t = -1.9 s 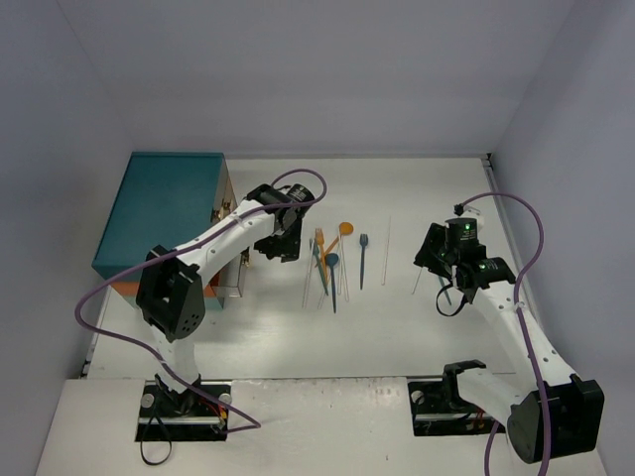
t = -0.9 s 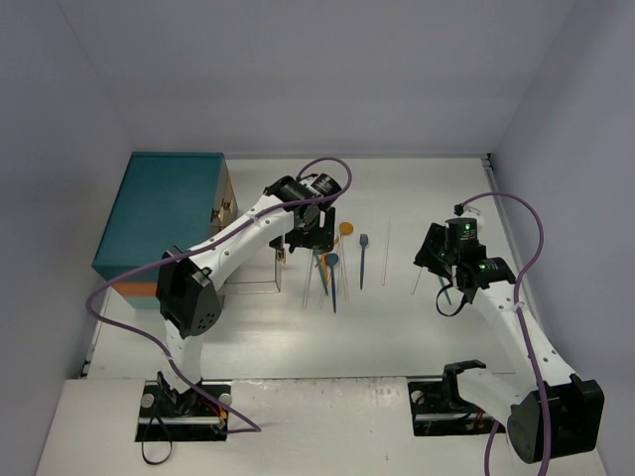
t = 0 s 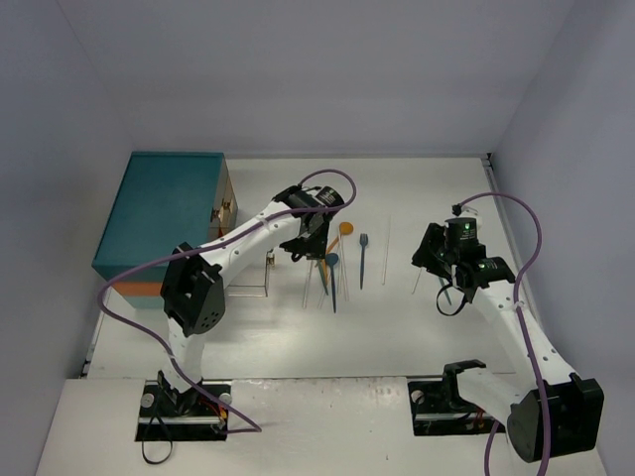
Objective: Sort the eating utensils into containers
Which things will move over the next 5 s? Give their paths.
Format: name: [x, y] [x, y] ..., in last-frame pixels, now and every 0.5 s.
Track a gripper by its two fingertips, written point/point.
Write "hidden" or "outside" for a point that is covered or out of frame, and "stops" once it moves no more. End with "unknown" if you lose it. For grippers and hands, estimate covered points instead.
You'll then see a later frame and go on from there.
teal spoon: [438, 270] [438, 270] [438, 270] [438, 269] [439, 269] [369, 207] [263, 212] [244, 236] [256, 249] [255, 259] [241, 267]
robot's left gripper: [273, 249]/[306, 256] [285, 229]/[317, 238] [280, 196]/[319, 204] [202, 214]/[244, 218] [198, 224]/[240, 227] [199, 219]/[240, 221] [169, 213]/[214, 211] [161, 220]/[207, 216] [167, 222]/[212, 218] stops
robot's right gripper: [415, 258]/[431, 264] [416, 260]/[431, 266] [430, 269]/[444, 276] [436, 267]/[448, 273] [438, 268]/[438, 268] [364, 200]/[364, 200] [258, 212]/[259, 212] [239, 232]/[239, 232] [252, 248]/[252, 248] [248, 255]/[258, 251] [286, 236]/[297, 234]

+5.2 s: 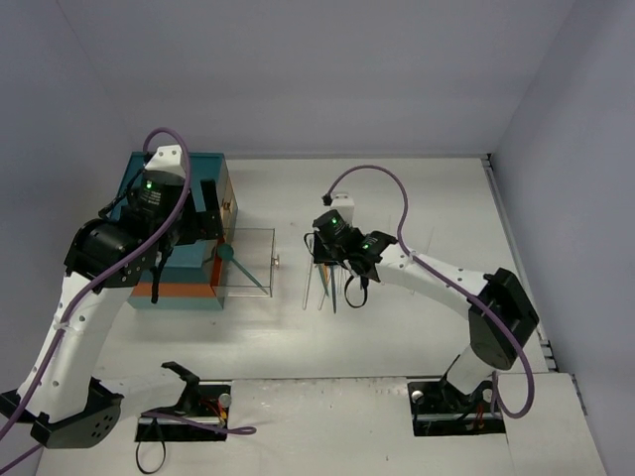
blue spoon: [332, 278] [332, 278] [329, 278] [331, 268] [279, 222] [251, 234] [248, 256] [249, 262] stops
robot's right gripper: [316, 252]/[326, 252] [328, 277]/[333, 277] [329, 277]/[330, 277] [334, 269]/[334, 269] [283, 226]/[283, 226] [246, 234]/[247, 234] [251, 253]/[259, 249] [318, 210]/[326, 211] [331, 236]/[335, 237] [329, 246]/[332, 247] [333, 241]/[333, 241]

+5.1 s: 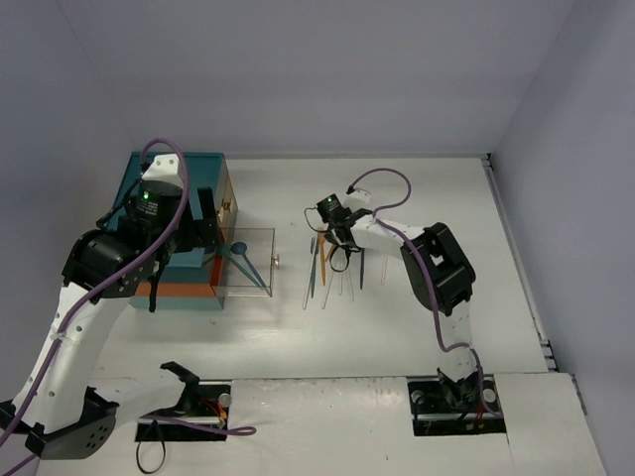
orange spoon: [338, 238] [349, 233] [332, 230] [332, 230] [332, 230] [332, 229] [273, 195] [249, 227] [246, 248] [244, 256] [237, 268]
robot's left gripper: [168, 230]/[212, 226] [169, 230]/[213, 227] [171, 230]/[215, 227] [182, 228]/[224, 226] [177, 229]/[220, 226] [175, 232]/[218, 228] [174, 227]/[217, 223] [173, 225]/[216, 221] [174, 226]/[217, 221] [180, 226]/[222, 222] [214, 226]/[252, 226]
robot's right gripper: [338, 239]/[338, 239] [344, 229]/[344, 229] [309, 203]/[309, 203] [335, 214]/[346, 212] [330, 237]/[338, 234] [333, 231]/[333, 231] [277, 202]/[278, 202] [248, 234]/[248, 234] [245, 252]/[245, 252] [243, 255]/[246, 253] [296, 232]/[308, 228]

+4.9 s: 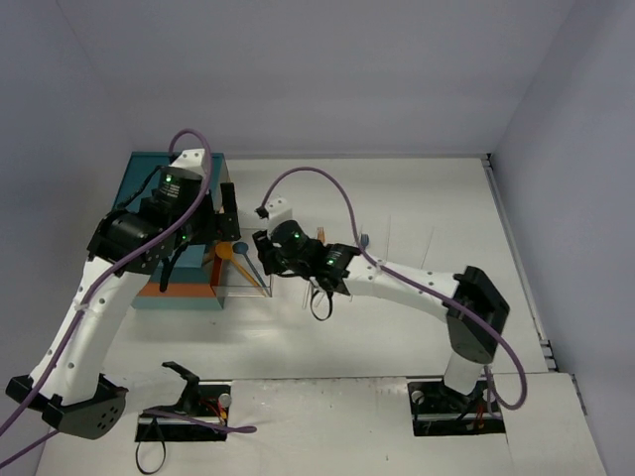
clear drawer with gold knob: [248, 262] [248, 262] [244, 262] [221, 262] [213, 262] stops
robot's left gripper: [195, 227]/[236, 226] [276, 235]/[311, 239] [286, 256]/[318, 260] [240, 249]/[273, 248] [221, 245]/[254, 247] [230, 232]/[264, 237] [249, 206]/[279, 214] [237, 196]/[268, 203] [231, 201]/[262, 207] [234, 204]/[265, 209] [263, 207]/[295, 210]
robot's right gripper: [261, 255]/[272, 249] [376, 226]/[397, 228] [398, 235]/[430, 243] [399, 237]/[431, 245] [399, 237]/[431, 245] [399, 239]/[432, 246] [400, 239]/[433, 247] [398, 241]/[431, 248] [397, 242]/[430, 248] [397, 242]/[431, 248] [401, 234]/[436, 241]

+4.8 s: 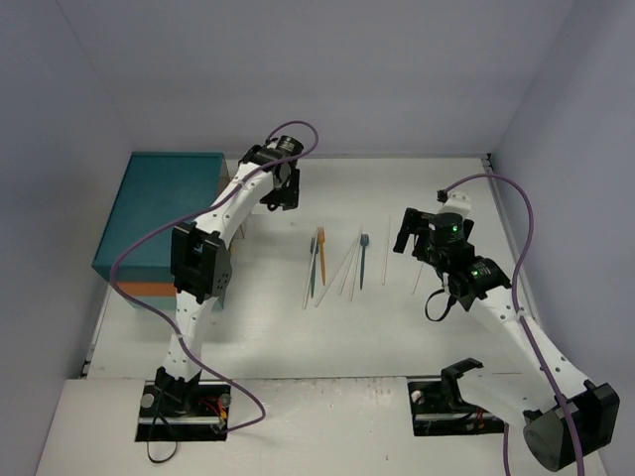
clear drawer with gold knob: [233, 208] [242, 209] stops
robot's left gripper: [253, 205]/[285, 209] [273, 207]/[305, 208] [278, 209]/[310, 209] [278, 208]/[310, 213] [277, 205]/[308, 213] [275, 203]/[306, 211] [275, 207]/[306, 215] [273, 206]/[305, 213] [270, 208]/[302, 210] [273, 196]/[306, 200] [253, 196]/[287, 199]

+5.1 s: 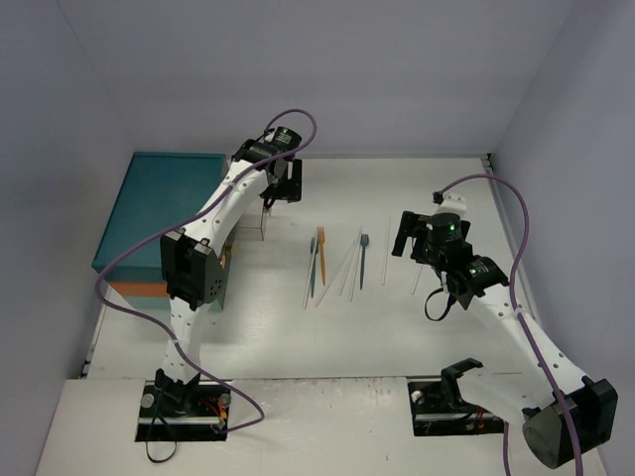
clear drawer with gold knob: [245, 209] [253, 209] [257, 210] stops
orange fork: [322, 253] [322, 253] [322, 253] [322, 253] [322, 253] [322, 253] [326, 253] [307, 218] [280, 181] [268, 201] [260, 215]
robot's left gripper: [256, 199]/[289, 201] [274, 206]/[306, 207] [284, 205]/[317, 205] [309, 198]/[341, 202] [322, 244]/[335, 246] [323, 259]/[331, 259] [327, 261]/[328, 261] [338, 234]/[338, 234] [272, 179]/[272, 179] [265, 208]/[265, 208] [265, 201]/[276, 198]
robot's right gripper: [397, 239]/[432, 245] [397, 240]/[432, 246] [397, 240]/[432, 246] [398, 241]/[434, 246] [414, 238]/[451, 246] [426, 242]/[464, 250] [429, 247]/[467, 255] stops

